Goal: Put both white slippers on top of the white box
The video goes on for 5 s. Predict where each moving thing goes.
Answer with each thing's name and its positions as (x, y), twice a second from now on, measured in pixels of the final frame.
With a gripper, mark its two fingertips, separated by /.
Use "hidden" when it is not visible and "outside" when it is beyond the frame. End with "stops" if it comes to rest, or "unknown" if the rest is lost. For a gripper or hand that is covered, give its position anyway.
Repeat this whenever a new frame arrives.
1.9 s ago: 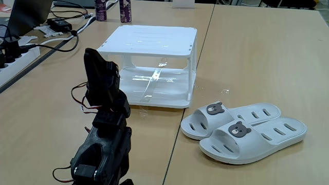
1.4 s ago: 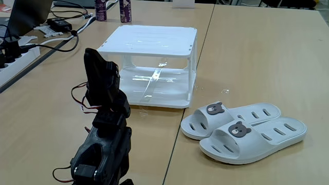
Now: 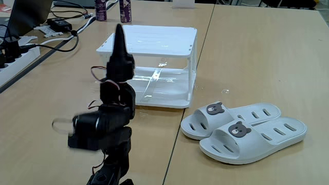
white slipper with bear decoration: (230, 120) (230, 120) (230, 120) (231, 120) (233, 119) (235, 118) (235, 86) (235, 46) (235, 5) (135, 2) (109, 6)
gripper: (120, 24)/(120, 24) (159, 86)/(159, 86) (187, 104)/(186, 108) (207, 101)/(205, 108) (228, 105)/(226, 113) (234, 100)/(232, 107) (234, 99)/(234, 99) (236, 41)/(236, 41) outside outside outside

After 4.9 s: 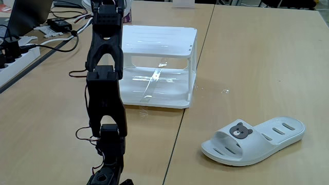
white slipper with bear decoration: (107, 4) (115, 14) (123, 23) (128, 30) (128, 33) stops
gripper: outside outside/(121, 0) (131, 9)/(131, 10) (131, 9)/(130, 18) (132, 22)/(130, 32) (130, 20)/(128, 30) (123, 9)/(121, 21) outside (127, 68)/(127, 68) (143, 98)/(143, 98) (201, 122)/(201, 122)

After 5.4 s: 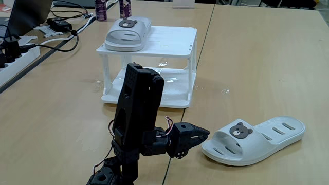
white slipper with bear decoration: (252, 141) (252, 141) (252, 141) (257, 140) (261, 139) (266, 112) (269, 47) (248, 15) (200, 8) (158, 8) (161, 14)
gripper: (210, 134)/(210, 134) (217, 127)/(214, 135) (235, 120)/(233, 128) (256, 119)/(253, 127) (255, 120)/(255, 120) (278, 102)/(278, 102) (273, 19)/(273, 20) outside outside outside outside

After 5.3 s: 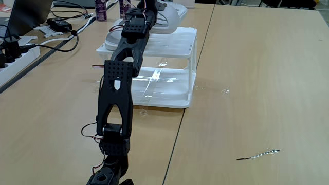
white slipper with bear decoration: (163, 17) (167, 27) (169, 34) (166, 36) stops
gripper: outside (162, 8)/(162, 8) (163, 15)/(163, 15) (158, 20)/(158, 20) (155, 20)/(153, 29) (154, 19)/(152, 31) (150, 19)/(147, 32) (140, 8)/(138, 21) outside (100, 33)/(100, 33) (92, 54)/(92, 54)

